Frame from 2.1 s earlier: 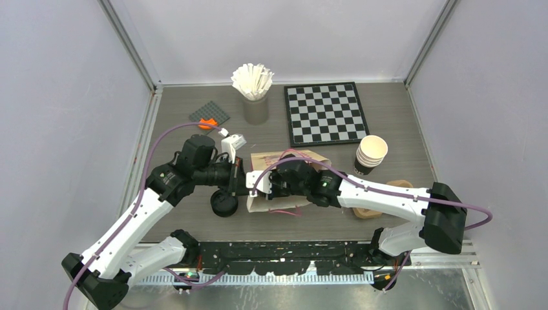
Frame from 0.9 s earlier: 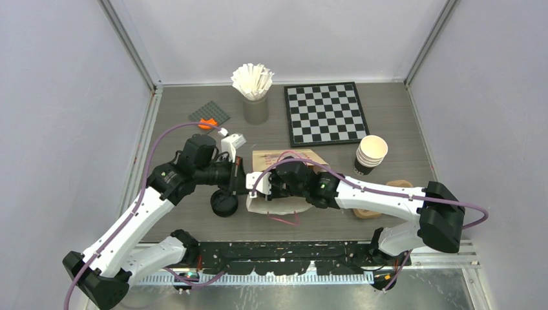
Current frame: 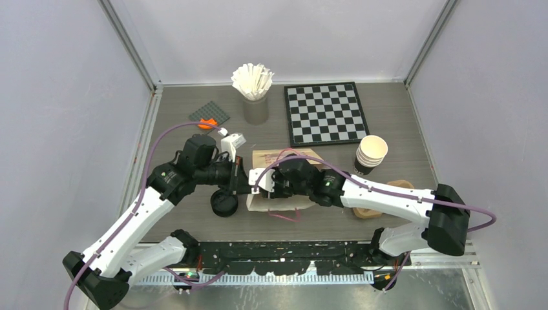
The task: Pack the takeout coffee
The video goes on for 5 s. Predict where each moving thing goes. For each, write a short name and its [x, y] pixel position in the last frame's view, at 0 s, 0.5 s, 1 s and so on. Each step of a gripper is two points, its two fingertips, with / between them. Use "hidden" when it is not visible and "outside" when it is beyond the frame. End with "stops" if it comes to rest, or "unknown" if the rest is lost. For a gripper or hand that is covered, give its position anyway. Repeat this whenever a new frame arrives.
paper bag with pink handles: [286, 180] [286, 179] [288, 177] [289, 176] [289, 174] [289, 173] [289, 172] [287, 169] [285, 164] [285, 157] [284, 154]
green coffee cup with black lid: hidden hidden [268, 182] [269, 180] [271, 177] [271, 175] [271, 174] [271, 172] [271, 170] [270, 166] [269, 160]
robot's left gripper: [255, 190]/[255, 190] [256, 188]/[256, 188] [257, 185]/[258, 185] [258, 182]/[258, 182] [259, 180]/[260, 180] [259, 179]/[259, 179] [259, 178]/[259, 178] [257, 174]/[258, 174] [257, 169]/[257, 169] [258, 162]/[258, 162] [255, 158]/[256, 157]
robot's right gripper: [269, 187]/[270, 176] [269, 185]/[270, 173] [273, 181]/[275, 168] [275, 179]/[279, 166] [277, 182]/[282, 165] [282, 179]/[289, 160] [285, 173]/[294, 157] [290, 167]/[300, 151] [293, 162]/[304, 146] [295, 160]/[307, 143] [296, 159]/[309, 142]

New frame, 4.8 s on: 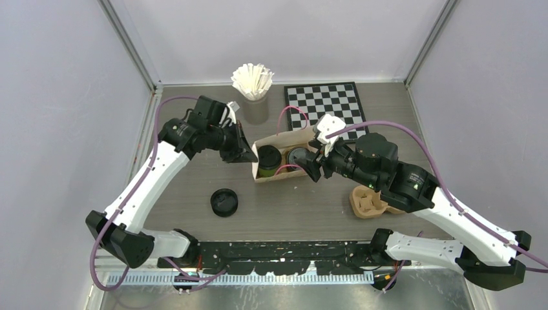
paper bag with pink handles: [284, 155] [283, 153] [282, 152] [281, 151] [284, 158] [286, 170] [284, 175] [282, 167] stops
coffee cup with black lid: [299, 159] [298, 158] [298, 156] [297, 155] [300, 165] [302, 178] [301, 182] [298, 175] [300, 172] [300, 172] hidden
robot's left gripper: [256, 159]/[256, 159] [254, 158]/[256, 157] [253, 160]/[257, 158] [251, 160]/[257, 158] [253, 160]/[253, 160] [253, 166]/[253, 166] [253, 164]/[253, 164] [250, 163]/[250, 163] [250, 168]/[251, 168] [242, 167]/[252, 164] [243, 166]/[252, 164]
robot's right gripper: [295, 159]/[308, 143] [296, 158]/[309, 141] [293, 159]/[306, 142] [293, 159]/[306, 142] [293, 158]/[306, 141] [297, 160]/[311, 144] [290, 164]/[300, 148] [280, 173]/[289, 158] [284, 167]/[294, 157] [289, 173]/[300, 163] [293, 178]/[303, 168]

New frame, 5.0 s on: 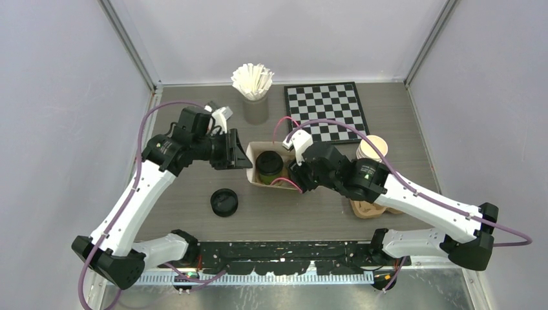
paper bag with pink handles: [283, 166] [284, 166] [284, 165] [283, 166] [282, 167] [281, 171] [281, 178] [279, 185] stops
robot's left gripper: [244, 166]/[252, 165] [250, 172]/[251, 172] [252, 177]/[252, 177] [251, 178]/[252, 178] [249, 180]/[250, 180] [247, 181]/[248, 181] stops
robot's right gripper: [293, 178]/[303, 168] [276, 179]/[295, 163] [262, 176]/[282, 160] [256, 176]/[277, 162] [256, 177]/[277, 163] [258, 176]/[274, 165] [265, 188]/[276, 169] [270, 196]/[272, 169] [271, 198]/[267, 173] [271, 196]/[267, 172] [271, 189]/[269, 177]

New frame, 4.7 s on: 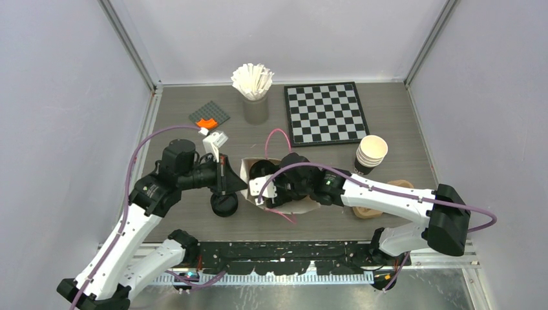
robot's right gripper: [271, 193]/[268, 174] [272, 196]/[268, 175] [272, 197]/[266, 172] [269, 198]/[261, 173] [266, 191]/[262, 174] [267, 186]/[264, 174] [267, 188]/[263, 174] [268, 195]/[261, 172] [264, 185]/[262, 175] stops

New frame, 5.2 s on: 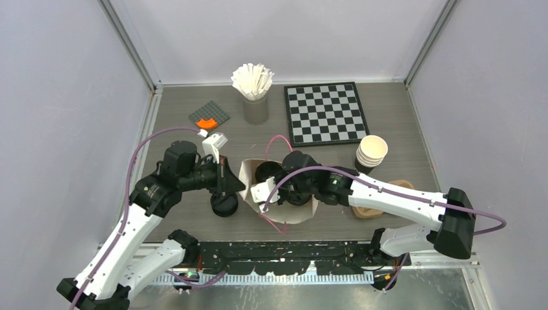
paper bag with pink handles: [279, 189] [281, 180] [279, 170] [273, 163] [268, 157] stops
green coffee cup with black lid: [268, 175] [269, 167] [269, 159] [272, 149] [274, 139] [302, 121] [330, 117] [335, 159] [327, 171] [326, 180] [324, 183]
coffee cup with black lid: [297, 192] [300, 186] [299, 180] hidden hidden hidden [275, 155] stops
robot's left gripper: [244, 185]/[245, 185] [245, 176]/[246, 176] [245, 174]/[245, 174] [243, 172]/[244, 172] [242, 172]/[243, 172] [240, 171]/[240, 171] [239, 170]/[240, 170] stops
robot's right gripper: [269, 185]/[267, 179] [269, 178]/[268, 172] [267, 170]/[266, 163] [268, 162]/[268, 155] [272, 147]/[273, 140] [288, 121]/[291, 113] [329, 121]/[334, 115] [327, 166]/[330, 161] [318, 174]/[321, 169] [314, 186]/[325, 169] [309, 168]/[333, 156]

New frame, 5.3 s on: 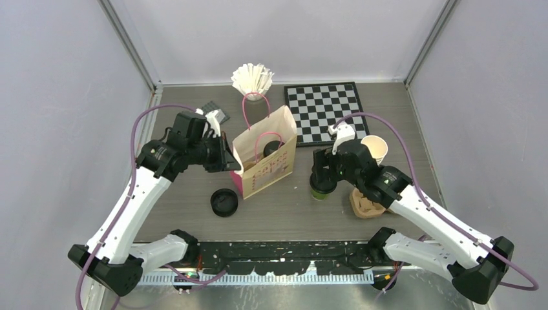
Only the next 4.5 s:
green coffee cup with black lid: [322, 185] [321, 185] [321, 185] [321, 184] [321, 184] [320, 183] [319, 182] [319, 182] [323, 180] [328, 150]
robot's right gripper: [314, 169]/[338, 162] [319, 183]/[342, 174] [316, 184]/[338, 173] [315, 186]/[336, 174] [315, 186]/[336, 173] [314, 185]/[335, 172] [313, 180]/[335, 167] [313, 180]/[333, 167] [314, 179]/[332, 168] [324, 147]/[346, 135]

